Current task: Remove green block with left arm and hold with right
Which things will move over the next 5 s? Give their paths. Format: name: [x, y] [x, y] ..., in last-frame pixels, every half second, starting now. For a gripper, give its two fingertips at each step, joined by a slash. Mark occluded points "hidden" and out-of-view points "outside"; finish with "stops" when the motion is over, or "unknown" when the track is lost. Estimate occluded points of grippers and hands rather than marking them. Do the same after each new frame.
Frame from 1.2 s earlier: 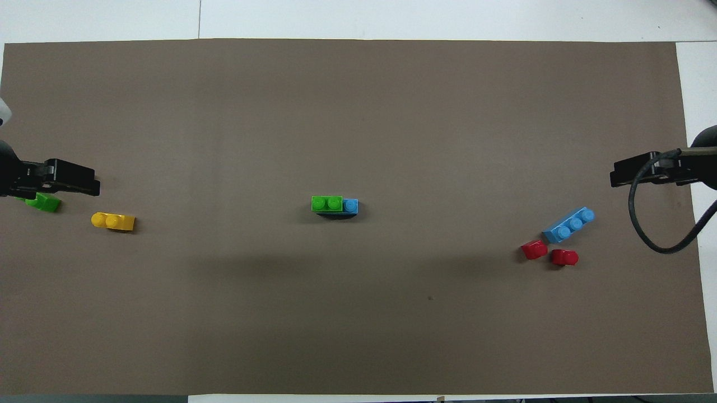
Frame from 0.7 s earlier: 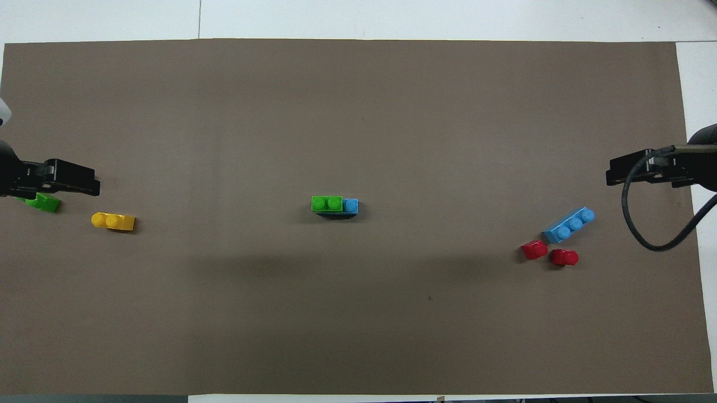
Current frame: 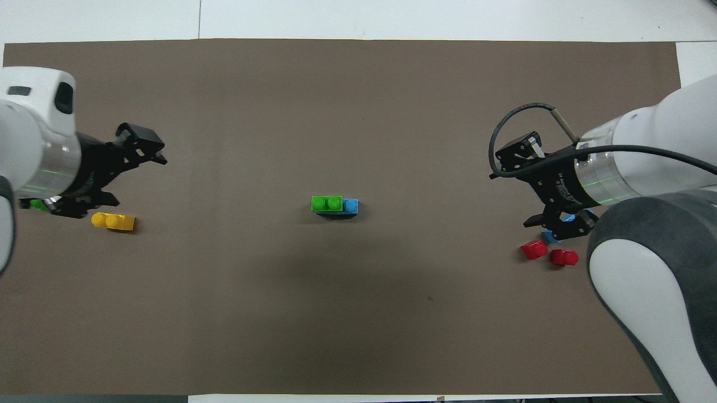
green block: [327, 204] [327, 204] [327, 204] [327, 204] [327, 204] [327, 204] [327, 204] [325, 204] [324, 199] [264, 189] [147, 172]
long blue block: [336, 208] [336, 208] [336, 208] [336, 208] [336, 208] [336, 208] [335, 207] [334, 207] [335, 203] [373, 193] [468, 175]
robot's left gripper: [159, 158]/[114, 196] [259, 185]/[239, 233] [296, 186]/[293, 231] [301, 176]/[304, 220] [310, 175]/[314, 217] [315, 177]/[320, 217] [315, 176]/[321, 217] [318, 192]/[319, 210] [316, 190]/[317, 205] [246, 179]/[244, 197] [130, 160]/[124, 176]
robot's right gripper: [526, 220]/[494, 176] [430, 214]/[417, 170] [384, 214]/[380, 174] [370, 216]/[367, 178] [361, 222]/[358, 185] [352, 222]/[350, 186] [347, 214]/[346, 199] [348, 211]/[347, 197] [348, 209]/[347, 195] [364, 201]/[362, 187] [493, 176]/[488, 163]

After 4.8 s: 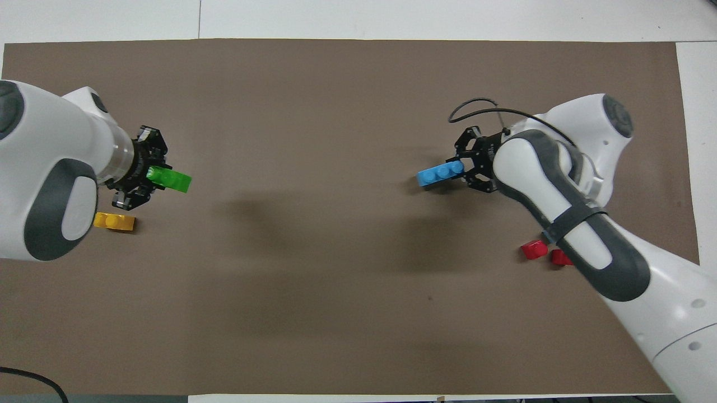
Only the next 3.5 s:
green block: [168, 178] [115, 163] [128, 154] [133, 149] stops
long blue block: [440, 174] [511, 178] [532, 183] stops
robot's left gripper: [174, 168]/[169, 184] [110, 150]/[104, 165] [125, 142]/[119, 155] [134, 134]/[122, 153] [129, 118]/[107, 151] [90, 117]/[48, 142] [58, 153]/outside [57, 174]/outside
robot's right gripper: [442, 177]/[438, 163] [524, 180]/[519, 167] [546, 186]/[541, 172] [544, 190]/[538, 170] [563, 179]/[543, 141] [641, 169]/[593, 148] [688, 180]/[628, 170] [687, 178]/[626, 170]

